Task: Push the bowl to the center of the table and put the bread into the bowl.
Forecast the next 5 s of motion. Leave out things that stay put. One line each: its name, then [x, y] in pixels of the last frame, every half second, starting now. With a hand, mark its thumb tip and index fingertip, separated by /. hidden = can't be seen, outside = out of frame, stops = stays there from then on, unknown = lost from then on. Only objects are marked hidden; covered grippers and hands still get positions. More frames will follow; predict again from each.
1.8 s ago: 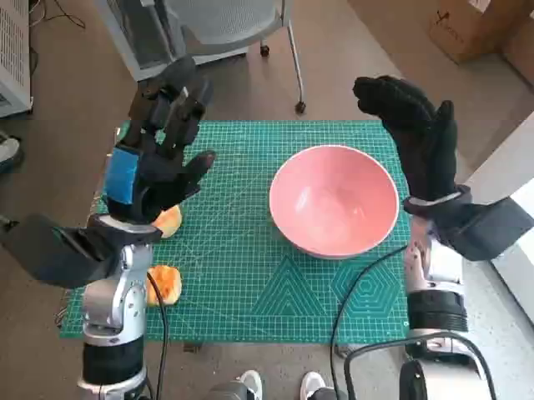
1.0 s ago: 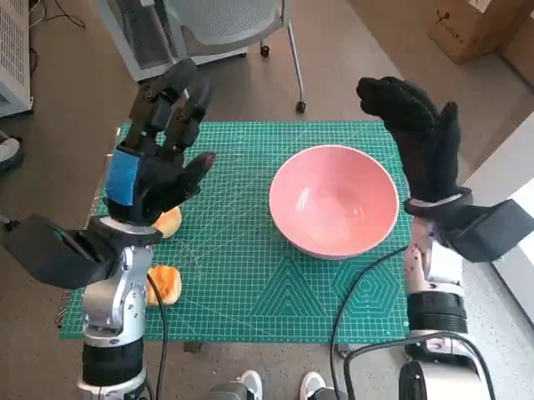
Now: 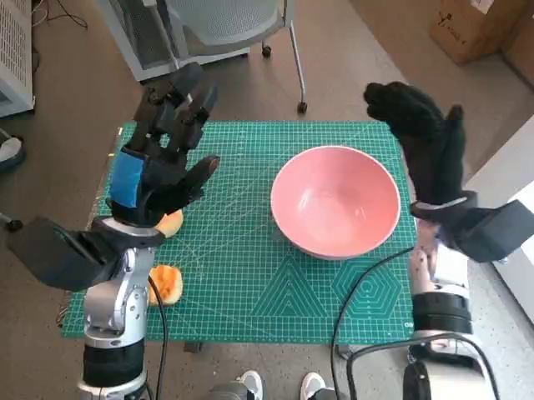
pink bowl: [334, 202] [334, 202] [334, 202] [334, 202] [328, 202] [306, 206] [295, 208] [288, 209] [284, 209] stops
hand on the left: [217, 159]/[212, 87] [214, 159]/[208, 86] [213, 160]/[207, 87] [212, 160]/[205, 87] [203, 167]/[197, 98] [194, 175]/[184, 105] [185, 179]/[173, 109] [176, 182]/[161, 112] [165, 183]/[149, 110] [143, 196]/[117, 102] [139, 245]/[140, 147]
hand on the right: [457, 107]/[368, 89] [490, 114]/[412, 101] [472, 128]/[411, 122] [453, 143]/[411, 143] [418, 139]/[382, 141] [385, 124]/[350, 129] [371, 111]/[334, 116] [361, 98]/[322, 105] [377, 78]/[328, 82] [418, 61]/[340, 53] [426, 64]/[339, 53]

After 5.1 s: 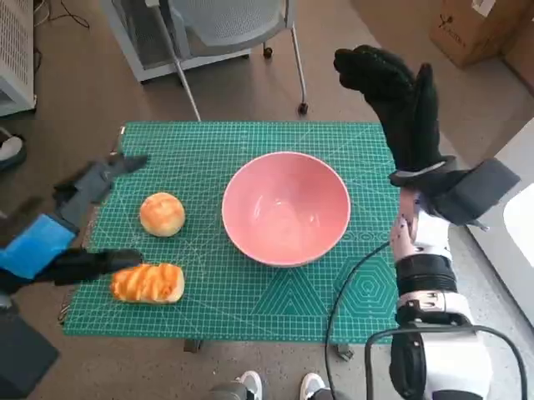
long striped bread: [144, 284] [144, 284] [144, 284] [144, 284] [144, 284] [146, 279] [147, 279] [148, 242] [174, 189] [246, 161] [288, 177]
hand on the left: [139, 257]/[147, 159] [144, 308]/[166, 220] [144, 325]/[172, 246] [149, 318]/[170, 251] [151, 313]/[173, 254] [152, 306]/[176, 255] [151, 305]/[176, 258] [150, 267]/[181, 221] [173, 214]/[208, 164] [240, 185]/[281, 138] [277, 200]/[319, 160]
hand on the right: [426, 66]/[338, 55] [424, 65]/[336, 55] [421, 66]/[334, 56] [418, 70]/[333, 60] [418, 73]/[332, 62] [419, 77]/[333, 64] [420, 80]/[335, 68] [419, 82]/[334, 71] [418, 86]/[335, 75] [424, 98]/[342, 84] [433, 108]/[351, 91]

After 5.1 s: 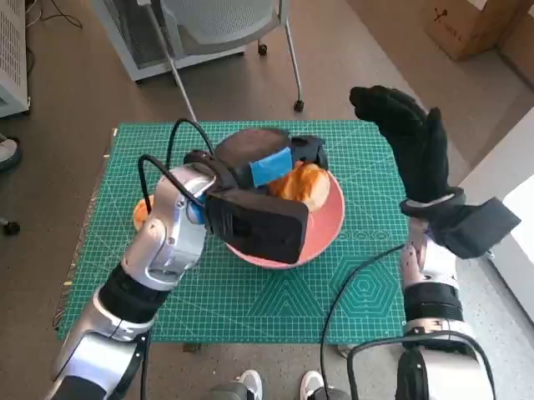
long striped bread: [294, 182] [284, 220] [290, 221] stops
round bread bun: [159, 215] [159, 215] hidden hidden [159, 215] [159, 215] [159, 215] [159, 215] hidden [160, 210] [160, 192]
hand on the left: [282, 204]/[324, 165] [272, 212]/[325, 158] [255, 205]/[296, 133] [196, 196]/[228, 111] [141, 201]/[173, 121] [135, 209]/[164, 143] [150, 219]/[173, 160] [161, 229]/[181, 177] [157, 236]/[182, 188] [159, 231]/[180, 188] [161, 211]/[183, 177]
hand on the right: [435, 110]/[353, 93] [444, 113]/[361, 93] [437, 113]/[355, 95] [429, 113]/[350, 97] [424, 109]/[344, 96] [421, 105]/[340, 94] [424, 104]/[343, 93] [427, 104]/[345, 92] [432, 106]/[350, 91] stops

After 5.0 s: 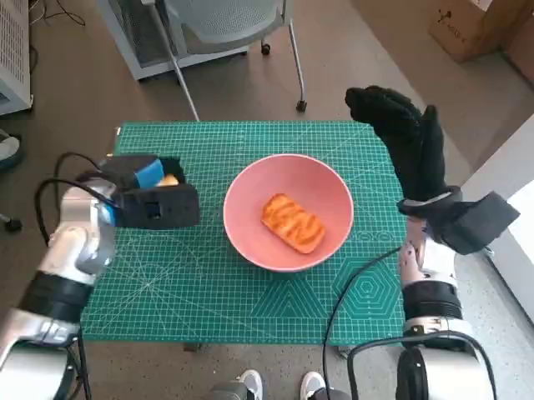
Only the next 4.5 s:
round bread bun: [160, 192] [188, 153] [260, 173] [296, 201] [300, 212] [298, 230] [277, 235] [271, 235] stops
hand on the left: [161, 211]/[183, 177] [177, 177]/[212, 134] [245, 190]/[291, 159] [274, 210]/[328, 186] [269, 219]/[330, 176] [264, 219]/[320, 155] [250, 181]/[249, 89] [228, 167]/[218, 70] [205, 161]/[198, 64] [181, 155]/[179, 58]
hand on the right: [431, 107]/[350, 93] [431, 107]/[349, 94] [429, 109]/[349, 97] [436, 111]/[354, 98] [440, 116]/[358, 100] [442, 117]/[360, 99] [443, 111]/[360, 94] [447, 103]/[362, 85] [452, 93]/[364, 75] [457, 84]/[367, 66]

